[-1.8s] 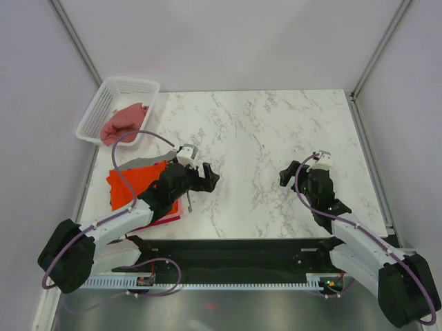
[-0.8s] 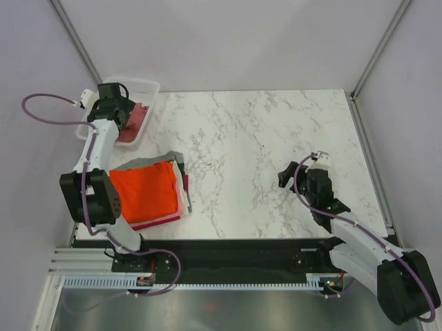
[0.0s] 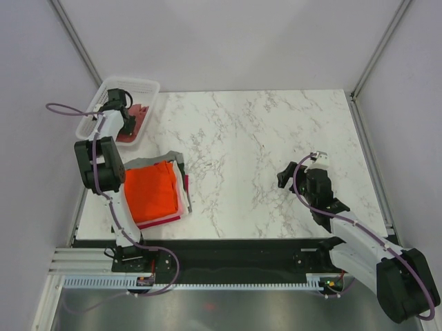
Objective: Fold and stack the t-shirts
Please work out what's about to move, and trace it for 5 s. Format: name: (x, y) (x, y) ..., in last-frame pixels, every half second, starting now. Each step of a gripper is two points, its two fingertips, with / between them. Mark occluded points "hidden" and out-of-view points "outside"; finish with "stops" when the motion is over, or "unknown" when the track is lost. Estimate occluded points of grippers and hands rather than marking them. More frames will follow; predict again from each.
dusty red t-shirt: (124, 124) (127, 102) (197, 78) (232, 117) (244, 131) (244, 131) (263, 141) (295, 157) (302, 162) (302, 162) (290, 166)
robot's left gripper: (131, 131)/(131, 131) (122, 83)/(122, 83) (197, 34)/(197, 34) (219, 115)/(238, 105) (193, 158)/(214, 152) (199, 159)/(218, 153) (207, 161)/(223, 158) (207, 161)/(224, 158) (207, 163)/(224, 161) (205, 163)/(222, 161) (194, 160)/(213, 156)
robot's right gripper: (279, 174)/(298, 178) (278, 174)/(297, 178) (279, 172)/(298, 176) (286, 170)/(306, 175) (292, 172)/(306, 176) (285, 147)/(303, 154) (290, 153)/(290, 153) (342, 135)/(346, 139) (302, 143)/(315, 148) (267, 155)/(282, 157) (262, 161)/(262, 161)

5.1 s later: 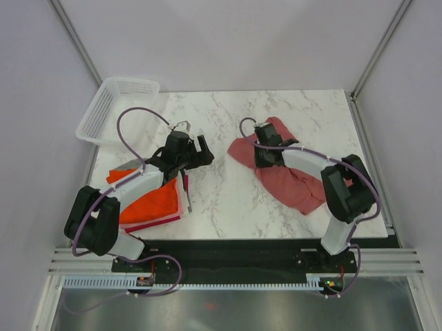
dusty red t-shirt: (288, 167) (261, 186) (255, 191) (255, 191) (256, 190) (267, 176) (275, 136) (282, 137) (284, 163) (267, 148) (260, 140)
robot's left gripper: (194, 161)/(213, 156) (197, 163)/(215, 159) (205, 161)/(220, 159) (203, 159)/(217, 156) (208, 156)/(211, 155) (208, 154)/(208, 154) (198, 102)/(198, 102) (175, 94)/(175, 94) (192, 83)/(192, 83) (201, 96)/(202, 95) (186, 97)/(203, 85)
robot's right gripper: (258, 165)/(258, 165) (265, 173)/(282, 171) (302, 165)/(319, 171) (310, 161)/(329, 169) (310, 154)/(323, 160) (326, 137)/(326, 137) (369, 96)/(369, 96) (412, 94)/(412, 94) (386, 76)/(386, 76) (322, 75)/(330, 89) (319, 92)/(332, 109)

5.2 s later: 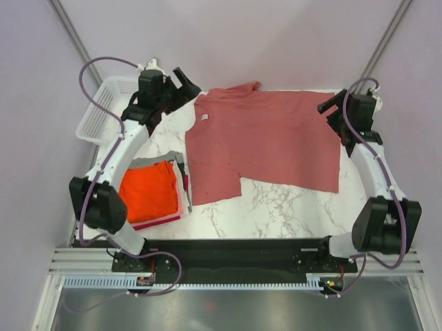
robot's left gripper: (181, 102)/(199, 90) (173, 142)/(185, 128) (185, 148)/(201, 137) (195, 177)/(215, 173) (192, 198)/(211, 197) (188, 206)/(207, 205) (189, 200)/(209, 199) (194, 200)/(213, 200) stops
robot's right gripper: (320, 106)/(334, 123) (327, 134)/(342, 151) (325, 149)/(340, 165) (333, 170)/(348, 186) (332, 180)/(347, 197) (332, 182)/(346, 199) (337, 187)/(348, 201) (336, 182)/(343, 192) (337, 185)/(337, 185) (337, 179)/(345, 191) (334, 185)/(339, 192)

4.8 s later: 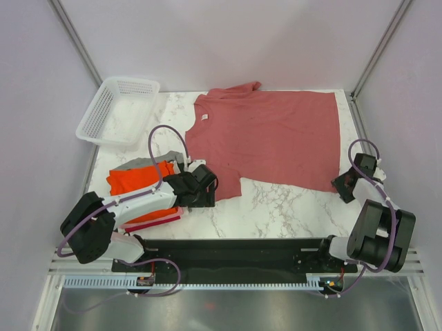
robot's left gripper: (192, 203)/(211, 202) (192, 202)/(211, 202) (191, 206)/(207, 206) (193, 204)/(207, 205) (192, 202)/(202, 202) (196, 200)/(196, 200) (201, 186)/(201, 186) (201, 187)/(201, 187) (200, 188)/(200, 188) (209, 195)/(209, 195) (205, 170)/(205, 170)
robot's right gripper: (334, 187)/(341, 196) (334, 186)/(334, 186) (336, 184)/(336, 184) (336, 182)/(336, 182) (335, 182)/(335, 182) (335, 182)/(335, 182) (336, 177)/(336, 177) (334, 177)/(334, 177) (334, 183)/(334, 183) (340, 187)/(340, 187) (343, 175)/(343, 175)

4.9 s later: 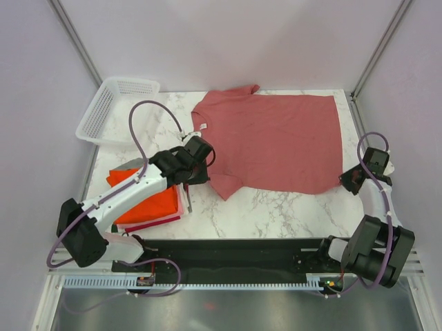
dusty red t-shirt: (267, 141) (267, 134) (267, 130) stops
robot's left gripper: (205, 179)/(205, 179) (205, 154)/(205, 154) (205, 127)/(205, 127) (205, 119)/(205, 119) (209, 119)/(209, 119) (204, 121)/(209, 119) (195, 133)/(210, 127) (186, 146)/(205, 139) (186, 151)/(203, 142) (189, 157)/(200, 147) (190, 158)/(198, 150)
robot's right gripper: (342, 182)/(342, 182) (345, 161)/(345, 161) (342, 152)/(342, 152) (342, 145)/(342, 145) (341, 143)/(341, 143) (339, 139)/(342, 146) (340, 140)/(346, 153) (334, 159)/(338, 170) (338, 161)/(338, 161) stops

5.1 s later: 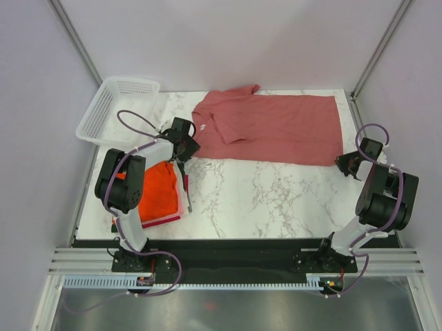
dusty red t-shirt: (267, 127) (268, 127) (270, 122) (271, 137) (271, 151) stops
robot's left gripper: (190, 157)/(198, 150) (195, 152)/(195, 152) (195, 118)/(195, 118) (196, 180)/(196, 180) (195, 192)/(199, 189) (188, 174)/(204, 165) (192, 130)/(210, 121) (200, 116)/(217, 110) stops
robot's right gripper: (337, 162)/(337, 162) (338, 160)/(338, 160) (352, 130)/(352, 130) (347, 182)/(347, 182) (353, 181)/(355, 187) (363, 163)/(369, 184) (353, 120)/(365, 138) (337, 105)/(352, 119) (340, 108)/(353, 119) (336, 111)/(344, 117) (337, 114)/(338, 115)

